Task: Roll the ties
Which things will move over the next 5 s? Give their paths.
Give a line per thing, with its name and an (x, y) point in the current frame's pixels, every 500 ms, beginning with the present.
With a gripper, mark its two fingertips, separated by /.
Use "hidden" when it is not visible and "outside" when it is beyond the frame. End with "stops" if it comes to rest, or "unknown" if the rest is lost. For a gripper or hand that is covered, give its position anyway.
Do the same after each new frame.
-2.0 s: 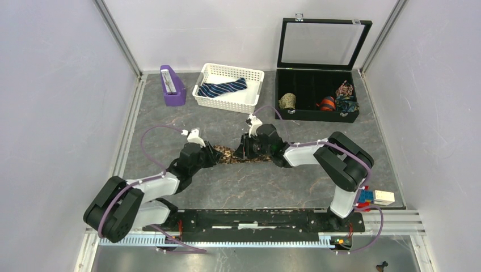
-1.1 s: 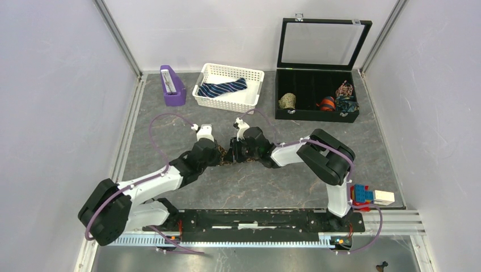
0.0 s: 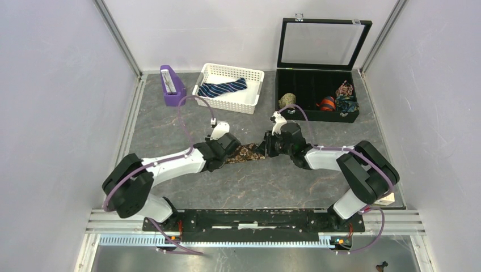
robot's left gripper: (210, 152)/(214, 153) (216, 152)/(221, 153) (220, 151)/(228, 154) (221, 152)/(233, 156) (221, 148)/(239, 152) (200, 150)/(221, 150) (195, 155)/(214, 153) (198, 156)/(215, 152) (205, 155)/(218, 152) (212, 158)/(222, 155) (218, 155)/(225, 153)
robot's right gripper: (256, 150)/(258, 149) (262, 148)/(264, 148) (263, 148)/(265, 148) (263, 149)/(265, 148) (262, 149)/(265, 149) (241, 147)/(247, 145) (228, 148)/(234, 146) (229, 152)/(233, 151) stops

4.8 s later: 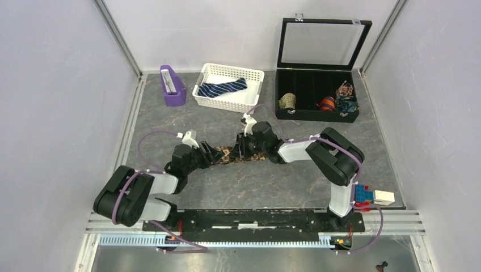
robot's left gripper: (216, 156)/(224, 153) (221, 154)/(224, 153) (214, 154)/(217, 153) (215, 155)/(219, 154) (215, 155)/(220, 154) (211, 155)/(216, 156) (210, 155)/(215, 156) (219, 153)/(223, 155) (223, 154)/(232, 158) (224, 154)/(239, 161) (219, 148)/(240, 154)
robot's right gripper: (230, 154)/(234, 153) (230, 154)/(234, 153) (232, 152)/(237, 151) (232, 156)/(234, 155) (227, 159)/(229, 158) (220, 161)/(222, 161) (241, 153)/(243, 153) (258, 149)/(260, 149) (261, 150)/(263, 150) (262, 150)/(264, 150) (258, 150)/(263, 149)

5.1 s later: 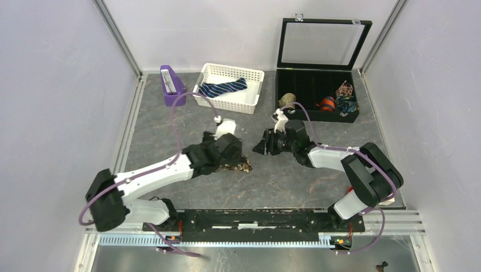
leopard print tie: (234, 162) (234, 161) (233, 160) (234, 160) (234, 161) (234, 161) (235, 161) (236, 161) (232, 157) (243, 144) (257, 131)
robot's left gripper: (213, 150)/(234, 154) (197, 156)/(217, 156) (197, 156)/(216, 155) (204, 156)/(221, 155) (212, 157)/(226, 156) (217, 157)/(228, 157) (224, 158)/(232, 158) (230, 157)/(233, 157) (226, 152)/(230, 152) (223, 153)/(229, 154) (238, 135)/(244, 136)
robot's right gripper: (253, 149)/(260, 148) (233, 149)/(240, 146) (231, 155)/(236, 153) (235, 159)/(239, 158) (235, 159)/(239, 158) (236, 160)/(239, 159) (236, 160)/(239, 159) (236, 160)/(239, 159) (242, 156)/(246, 154) (260, 148)/(266, 146) (285, 135)/(292, 135)

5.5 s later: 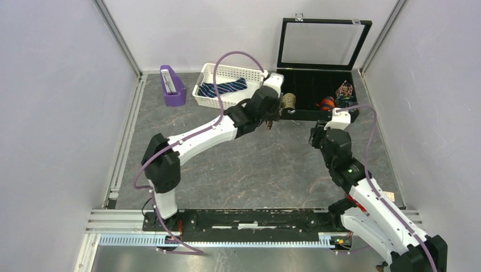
leopard print tie: (271, 117) (305, 91) (313, 95) (304, 104) (302, 106) hidden hidden hidden hidden hidden (294, 117)
black box with glass lid: (320, 71) (320, 71) (320, 71) (320, 71) (318, 74) (309, 84) stops
robot's left gripper: (272, 107)/(278, 109) (306, 84)/(312, 86) (308, 99)/(314, 100) (301, 103)/(306, 104) (297, 108)/(302, 109) (287, 119)/(293, 121) (295, 118)/(300, 119) (292, 121)/(297, 122) (288, 119)/(301, 123) (288, 115)/(307, 120) (273, 108)/(294, 113)
robot's right gripper: (313, 128)/(320, 129) (320, 132)/(327, 133) (322, 139)/(329, 140) (319, 142)/(325, 143) (314, 143)/(320, 144) (313, 143)/(319, 143) (313, 143)/(319, 143) (313, 143)/(319, 143) (313, 143)/(319, 143) (313, 138)/(320, 138) (306, 129)/(328, 129)

